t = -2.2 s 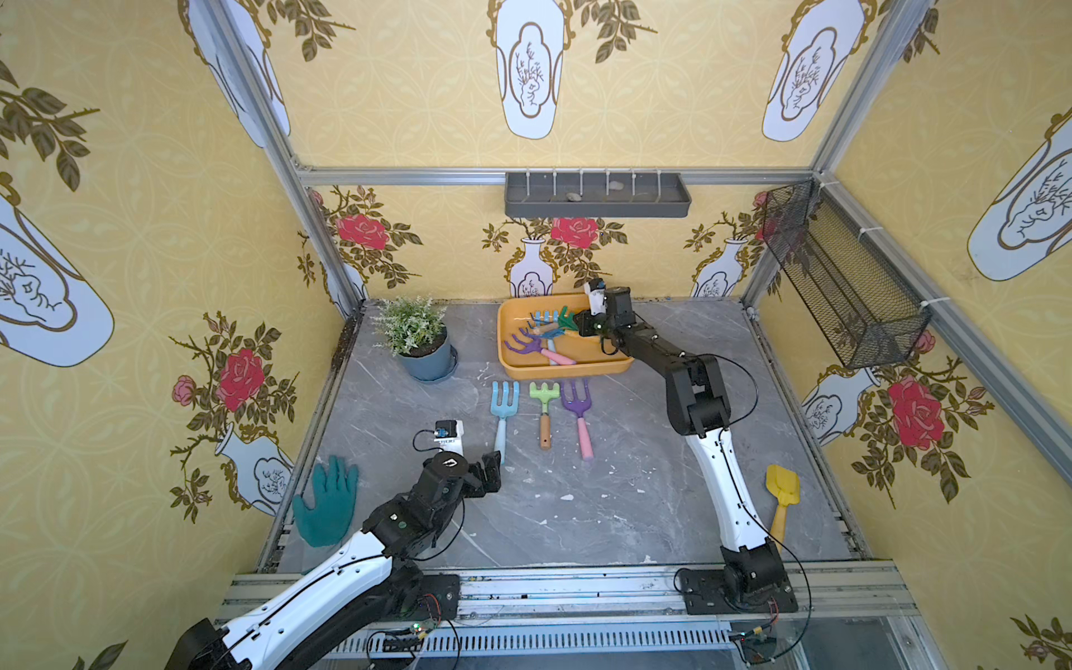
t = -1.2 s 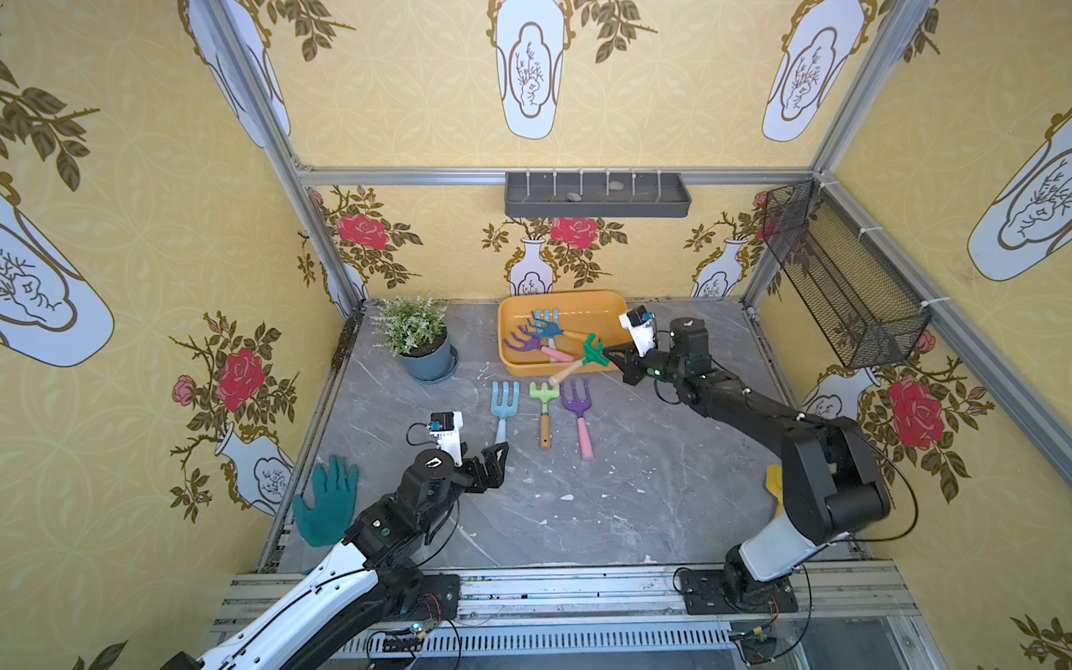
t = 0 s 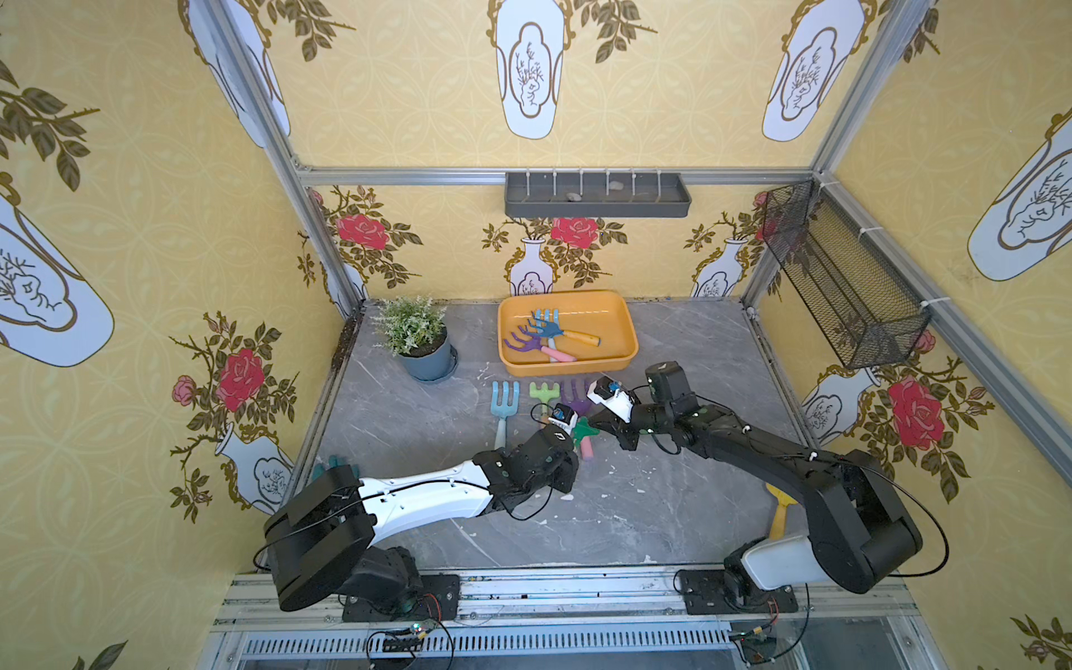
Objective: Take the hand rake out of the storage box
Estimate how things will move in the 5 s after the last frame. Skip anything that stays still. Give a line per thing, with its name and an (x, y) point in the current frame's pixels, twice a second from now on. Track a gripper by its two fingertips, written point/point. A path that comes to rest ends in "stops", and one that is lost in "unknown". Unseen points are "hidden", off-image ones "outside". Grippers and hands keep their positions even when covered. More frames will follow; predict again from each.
green rake with wooden handle: (576, 446) (578, 446) (588, 431) (615, 395) (618, 399) hidden hidden (617, 415) (613, 411) stops
left gripper: (578, 456)/(566, 451) (579, 454)/(569, 448) (591, 438)/(581, 432) (621, 397)/(611, 395) (625, 400)/(613, 399) (624, 415)/(612, 412) (626, 410)/(609, 405) (582, 410)/(563, 407) (504, 431)/(488, 438) (489, 443)/(472, 451) (482, 436)/(465, 443)
right gripper: (590, 419)/(593, 425) (594, 420)/(597, 427) (609, 412)/(612, 426) (645, 390)/(648, 422) (697, 397)/(687, 424) (693, 398)/(684, 424) (676, 402)/(672, 427) (638, 410)/(639, 432) (608, 413)/(607, 435) (602, 410)/(600, 431) (594, 386)/(595, 409)

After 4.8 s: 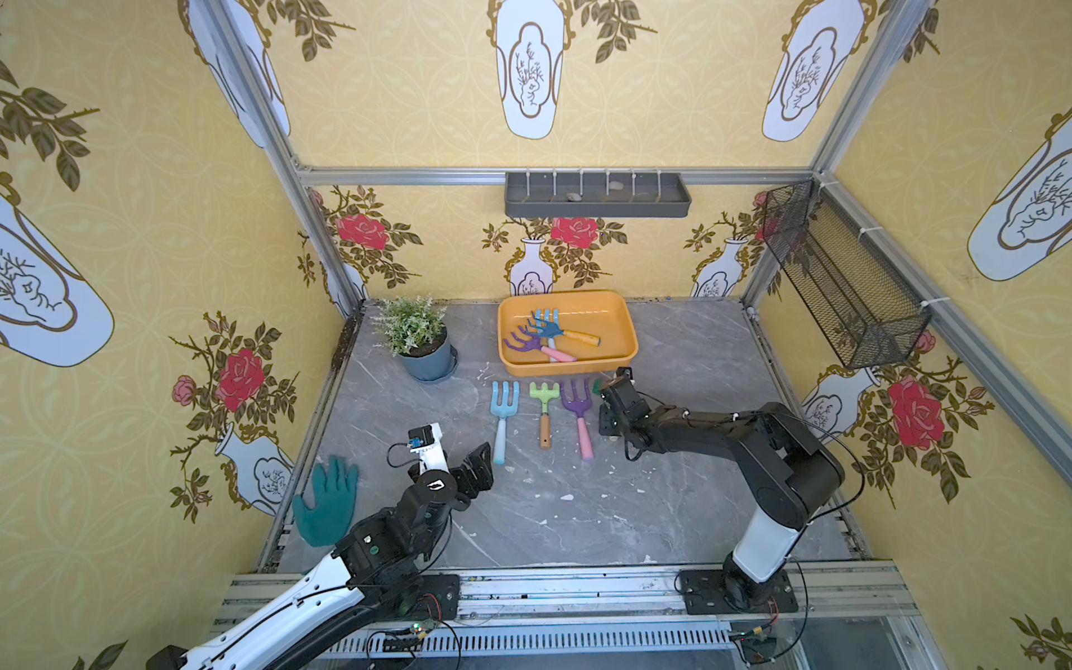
blue rake with yellow handle: (563, 333) (563, 333) (563, 333) (563, 333) (565, 330) (568, 323) (540, 405) (513, 486) (517, 493) (522, 500) (520, 504)
left gripper: (491, 444)/(474, 451) (469, 424)/(452, 430) (463, 399)/(447, 403) (466, 392)/(449, 395) (467, 392)/(451, 395) (471, 392)/(452, 395) (473, 413)/(455, 415) (476, 434)/(457, 435) (499, 462)/(480, 462) (523, 490)/(503, 489) (529, 505)/(511, 504)
right gripper: (603, 409)/(601, 430) (581, 352)/(585, 377) (567, 335)/(576, 355) (569, 335)/(581, 350) (568, 335)/(580, 342) (571, 330)/(581, 337) (545, 412)/(546, 419) (519, 494)/(511, 501) (536, 479)/(534, 494) (553, 463)/(557, 487) (572, 456)/(577, 482)

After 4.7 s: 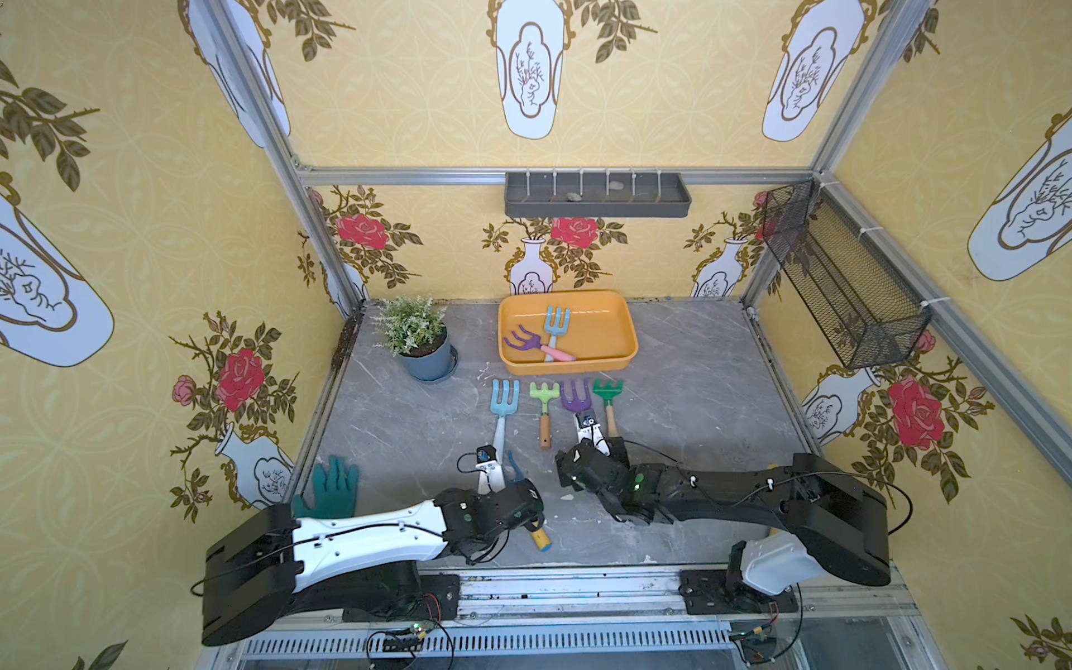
blue rake with yellow handle: (524, 502) (518, 505) (512, 508) (508, 509) (503, 511) (498, 509) stops
left gripper: (533, 501)/(513, 499) (527, 507)/(511, 508) (521, 513)/(508, 514) (515, 515)/(502, 514) (509, 517)/(495, 514) (504, 516)/(489, 513) (506, 493)/(486, 491) (497, 431)/(478, 429) (489, 406)/(471, 407) (485, 392)/(468, 394) (487, 393)/(470, 395)
right gripper: (559, 457)/(566, 484) (580, 454)/(585, 480) (596, 452)/(600, 478) (597, 452)/(600, 478) (598, 452)/(601, 479) (597, 451)/(600, 478) (589, 425)/(592, 451) (569, 335)/(573, 358) (550, 333)/(557, 353) (545, 329)/(553, 348) (560, 323)/(566, 342)

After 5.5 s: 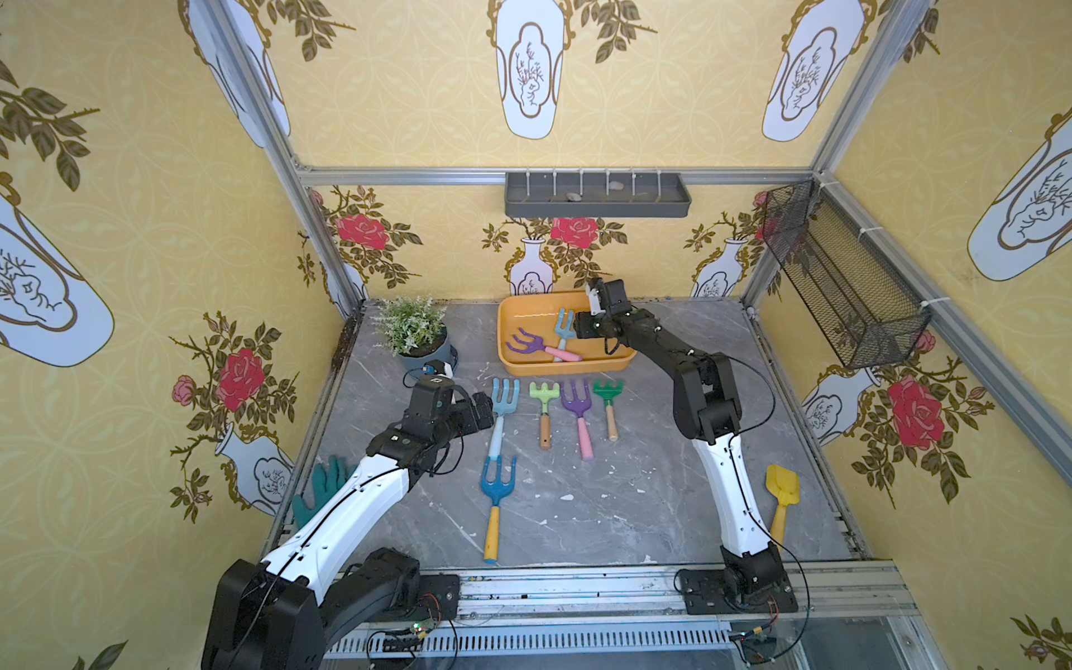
light blue hand fork: (563, 332) (563, 332) (563, 332) (560, 323) (557, 315) (555, 346) (553, 392) (548, 445) (544, 499) (551, 506) (554, 501)
purple rake with pink handle: (543, 347) (543, 347) (543, 347) (540, 330) (538, 313) (542, 318) stops
left gripper: (489, 394)/(472, 395) (489, 394)/(472, 395) (489, 394)/(472, 395) (488, 394)/(472, 396) (488, 395)/(471, 397) (503, 401)/(484, 401) (519, 423)/(501, 421) (532, 466)/(517, 464) (545, 509)/(533, 507) (558, 513)/(546, 511) (561, 506)/(548, 504)
right gripper: (574, 317)/(580, 337) (574, 317)/(580, 332) (573, 312)/(580, 323) (580, 306)/(586, 317) (587, 301)/(592, 311) (583, 323)/(589, 332) (581, 354)/(590, 366) (583, 391)/(600, 412) (586, 427)/(609, 457) (615, 412)/(632, 446) (615, 412)/(632, 446)

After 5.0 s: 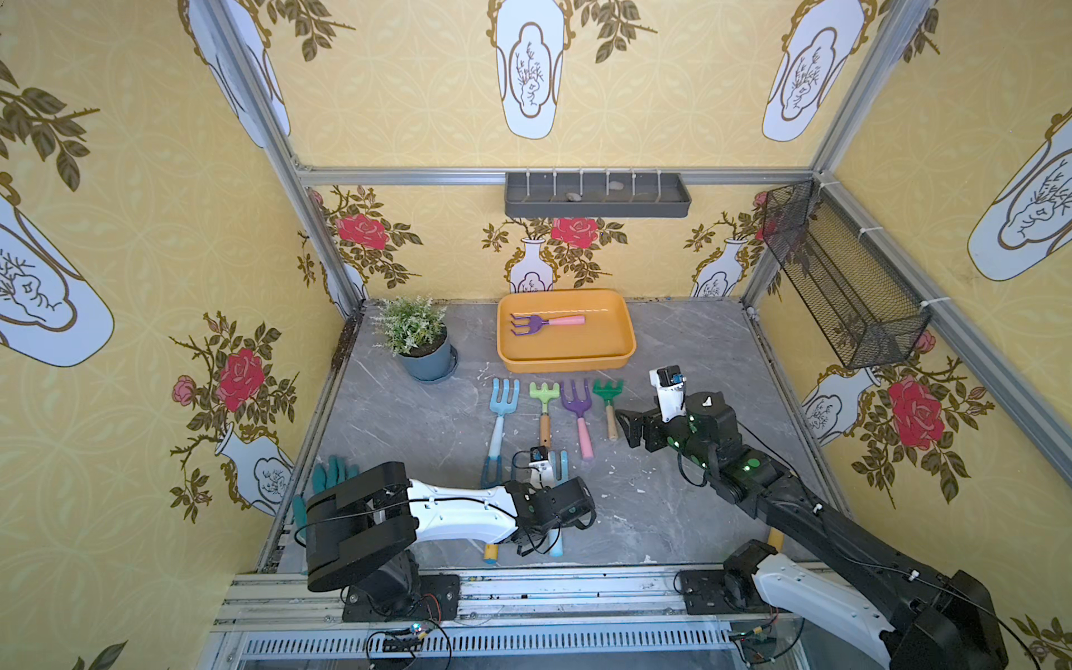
left gripper: (561, 506)/(548, 504) (563, 504)/(544, 502) (538, 471)/(520, 470) (514, 438)/(495, 438) (498, 416)/(479, 416) (494, 410)/(476, 410) stops
right gripper: (615, 412)/(632, 446) (615, 415)/(632, 447) (598, 379)/(612, 405) (581, 342)/(593, 363) (569, 319)/(579, 337) (562, 317)/(575, 334) (560, 321)/(575, 336) (557, 323)/(571, 339) (553, 333)/(566, 343) (556, 338)/(568, 342) (563, 333)/(573, 337)

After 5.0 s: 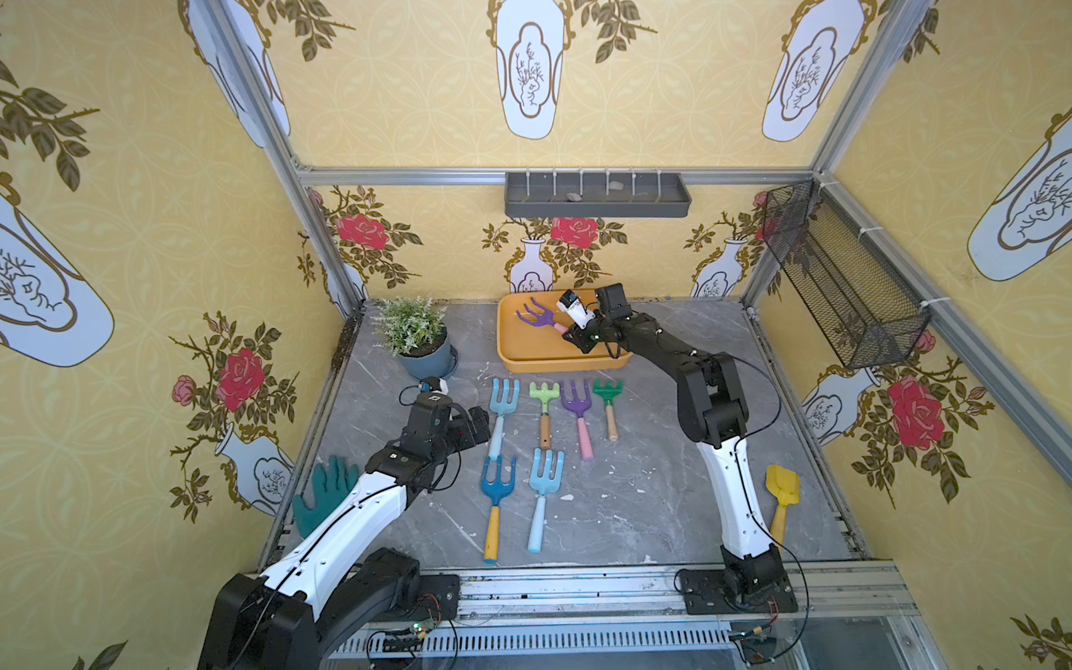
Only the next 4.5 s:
purple rake with pink handle: (549, 322) (578, 315) (568, 487) (616, 501) (598, 504) (592, 500) stops
left gripper: (486, 409)/(469, 409) (482, 420)/(464, 420) (479, 427)/(459, 429) (479, 429)/(459, 430) (479, 430)/(459, 430) (479, 430)/(459, 430) (476, 429)/(456, 430) (459, 424)/(441, 428) (444, 414)/(426, 425) (429, 405)/(410, 422)
right gripper: (563, 333)/(573, 337) (586, 337)/(596, 337) (573, 518)/(585, 514) (613, 530)/(626, 528) (598, 525)/(611, 524) (588, 522)/(603, 521) (584, 502)/(599, 508) (596, 430)/(597, 460) (647, 418)/(645, 447) (699, 407)/(692, 434)

